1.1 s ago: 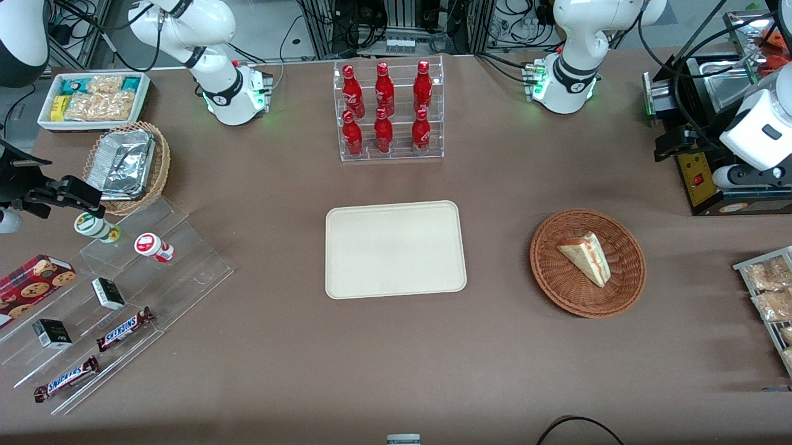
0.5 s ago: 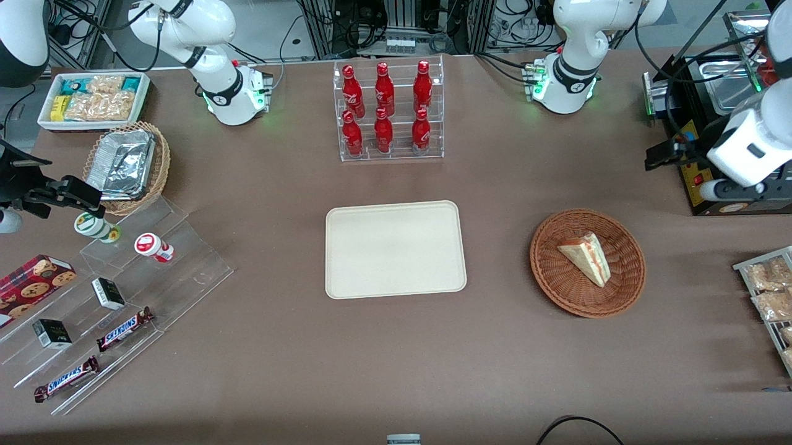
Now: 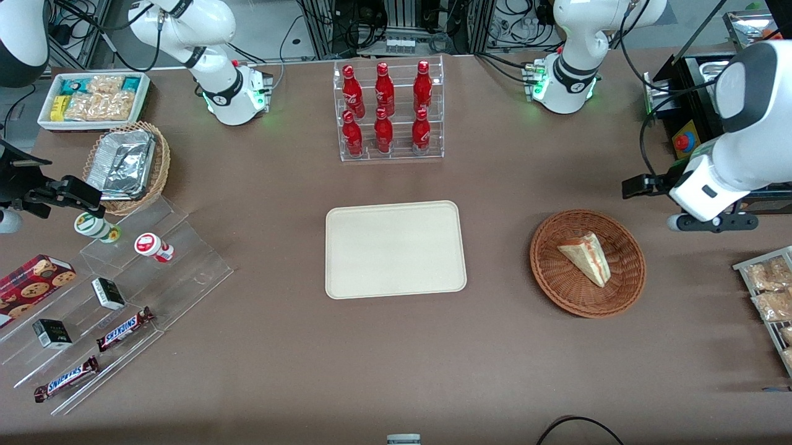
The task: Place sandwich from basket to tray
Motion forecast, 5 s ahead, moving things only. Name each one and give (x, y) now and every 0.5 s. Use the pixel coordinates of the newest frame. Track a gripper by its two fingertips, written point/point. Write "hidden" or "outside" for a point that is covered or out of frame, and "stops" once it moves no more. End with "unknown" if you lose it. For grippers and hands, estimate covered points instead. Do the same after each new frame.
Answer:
triangular sandwich: (587, 257) (587, 257) (587, 257) (587, 257) (587, 257) (587, 257) (587, 257) (588, 255) (589, 252) (569, 247) (522, 240)
gripper: (626, 194)/(669, 193) (611, 213)/(651, 211) (606, 228)/(642, 217) (604, 244)/(629, 221) (595, 251)/(614, 225) (585, 255)/(605, 230) (579, 260)/(598, 236) (575, 259)/(593, 236) (581, 248)/(588, 239) (576, 237)/(581, 233) (518, 225)/(523, 222)

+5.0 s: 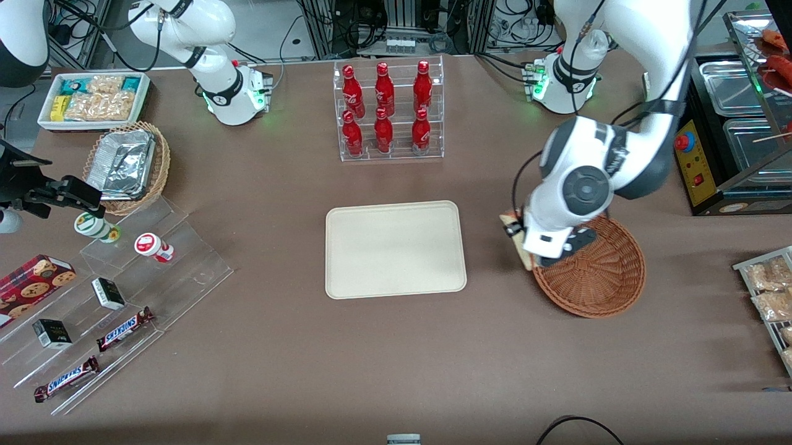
triangular sandwich: (523, 240) (455, 239) (408, 239) (404, 240) (407, 246) stops
gripper: (519, 225)/(524, 222) (454, 221)/(460, 219) (409, 220)/(415, 219) (403, 222)/(409, 221) (407, 231)/(412, 230) (408, 232)/(413, 231) (403, 236)/(420, 232) (391, 234)/(425, 228) (404, 225)/(442, 223) (470, 216)/(512, 213) (551, 211)/(594, 209)

